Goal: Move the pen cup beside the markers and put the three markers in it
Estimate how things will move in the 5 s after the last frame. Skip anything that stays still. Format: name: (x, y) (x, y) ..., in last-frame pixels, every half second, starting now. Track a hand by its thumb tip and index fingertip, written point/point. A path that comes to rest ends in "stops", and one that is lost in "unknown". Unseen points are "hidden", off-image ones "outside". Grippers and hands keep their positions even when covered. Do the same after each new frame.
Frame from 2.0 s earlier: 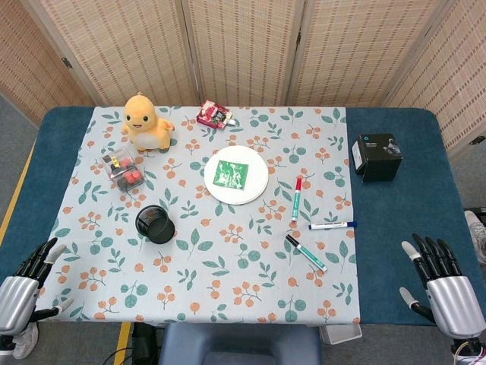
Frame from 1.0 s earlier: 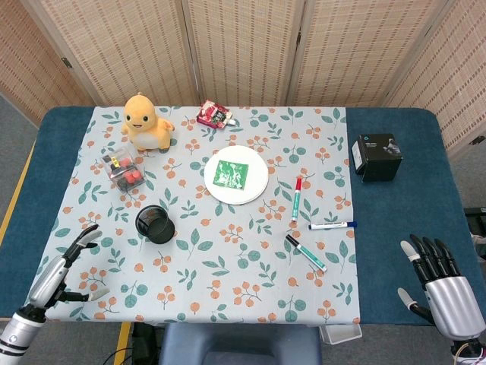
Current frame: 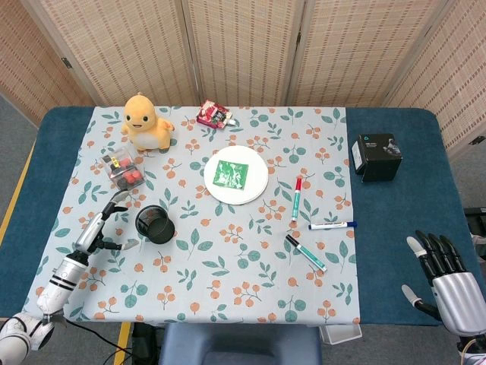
black mesh pen cup: (155, 224) (156, 225) (160, 226) (165, 229) (164, 232) (192, 236) (227, 238) (251, 245) (255, 246) (250, 248) (250, 252)
left robot hand: (137, 242)/(128, 192) (150, 240)/(141, 192) (166, 245)/(159, 196) (175, 242)/(169, 199) (174, 246)/(172, 210) (203, 252)/(203, 213) (235, 256)/(238, 217) (258, 265)/(262, 227) (263, 265)/(267, 223) (254, 268)/(259, 217) (256, 272)/(260, 218)
right robot hand: (403, 286)/(408, 238) (411, 286)/(420, 238) (415, 284)/(427, 236) (418, 284)/(431, 236) (413, 284)/(424, 236) (417, 282)/(431, 233) (427, 283)/(446, 233) (435, 286)/(458, 236) (438, 288)/(463, 239) (452, 292)/(479, 243) (467, 296)/(484, 248)

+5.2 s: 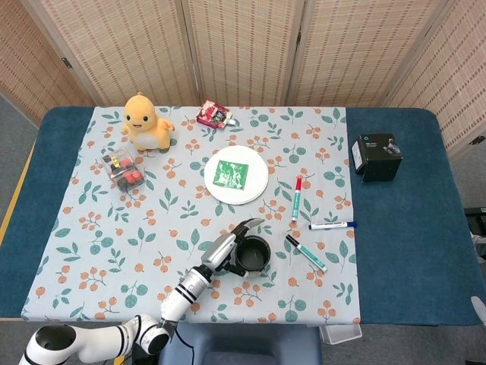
left robot hand: (259, 274)/(264, 221) (251, 275)/(255, 221) (194, 271)/(194, 215) (97, 279)/(88, 226) (57, 275)/(47, 227) (43, 273)/(27, 224) stops
right robot hand: (472, 297)/(484, 249) (475, 300)/(484, 252) (462, 301)/(477, 253) (416, 293)/(430, 246) (383, 285)/(378, 239) (368, 266)/(358, 229) (350, 250)/(341, 226) (337, 241)/(329, 222) (324, 235)/(318, 219) (319, 232)/(314, 219) (319, 231)/(314, 221)

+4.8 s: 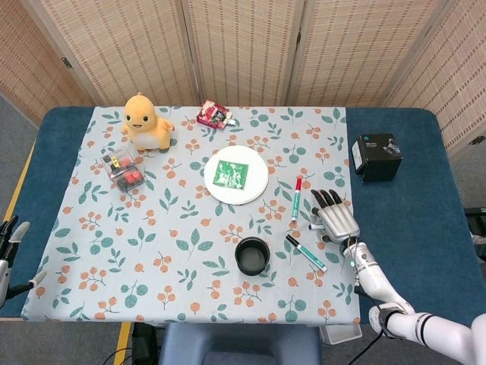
white marker with blue cap: (333, 226) (333, 224) (330, 224) (313, 229) (275, 238) (245, 245) (246, 250) (248, 257) stops
left robot hand: (46, 271)/(29, 223) (45, 272)/(28, 223) (45, 272)/(27, 223) (44, 270)/(26, 222) (43, 268)/(25, 220) (40, 267)/(18, 218) (39, 267)/(17, 218) (39, 267)/(17, 218) (42, 268)/(22, 218) (46, 268)/(28, 218) (47, 268)/(30, 218)
right robot hand: (319, 232)/(314, 220) (318, 231)/(314, 222) (316, 231)/(312, 223) (300, 236)/(297, 225) (264, 242)/(262, 231) (236, 246)/(236, 236) (240, 253)/(239, 236) (264, 251)/(261, 203) (305, 227)/(292, 211) (310, 223)/(300, 212) (304, 217)/(292, 214)

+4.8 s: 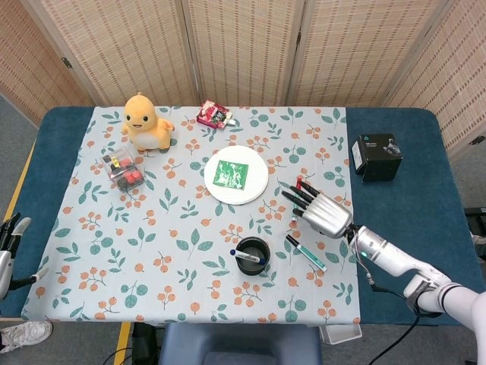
green marker with red cap: (297, 200) (297, 200) (297, 200) (297, 200) (298, 200) (298, 201) (284, 209) (264, 215) (260, 236) (259, 249) (256, 258)
right robot hand: (305, 218)/(293, 214) (302, 215)/(289, 212) (299, 213)/(287, 211) (298, 213)/(287, 211) (299, 213)/(290, 211) (297, 213)/(289, 210) (281, 225)/(273, 218) (263, 224)/(257, 215) (262, 243)/(256, 233) (261, 256)/(257, 244) (270, 261)/(258, 218)
human hand: outside outside outside outside outside (333, 353)/(339, 338) (336, 360)/(341, 349) (338, 355)/(339, 342) outside outside outside

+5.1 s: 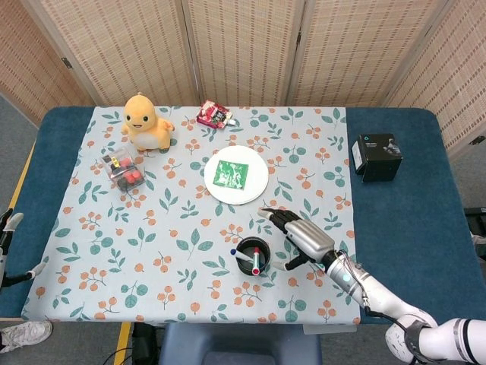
left robot hand: (44, 263)/(23, 214) (47, 263)/(25, 214) (48, 263)/(26, 213) (45, 263)/(22, 213) (42, 264)/(18, 214) (42, 265)/(17, 215) (43, 265)/(18, 214) (40, 265)/(14, 214) (40, 265)/(11, 214) stops
right robot hand: (273, 263)/(259, 212) (313, 257)/(306, 206) (324, 264)/(324, 217) (320, 270)/(320, 226) (319, 268)/(318, 226) (324, 247)/(322, 208) (313, 254)/(303, 226) (304, 252)/(294, 235) (304, 250)/(295, 236) (304, 249)/(297, 239) (302, 250)/(296, 241)

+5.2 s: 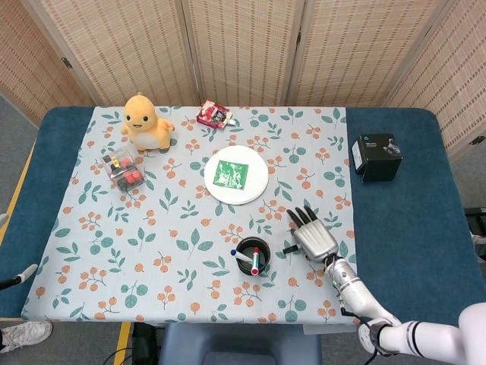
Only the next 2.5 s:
green marker with black cap: (307, 245) (294, 242) (266, 242) (247, 248) (245, 252) (246, 254)
right robot hand: (301, 250)/(296, 243) (289, 248)/(285, 238) (261, 248)/(261, 237) (241, 252)/(244, 241) (275, 252)/(276, 226) (339, 246)/(337, 197)

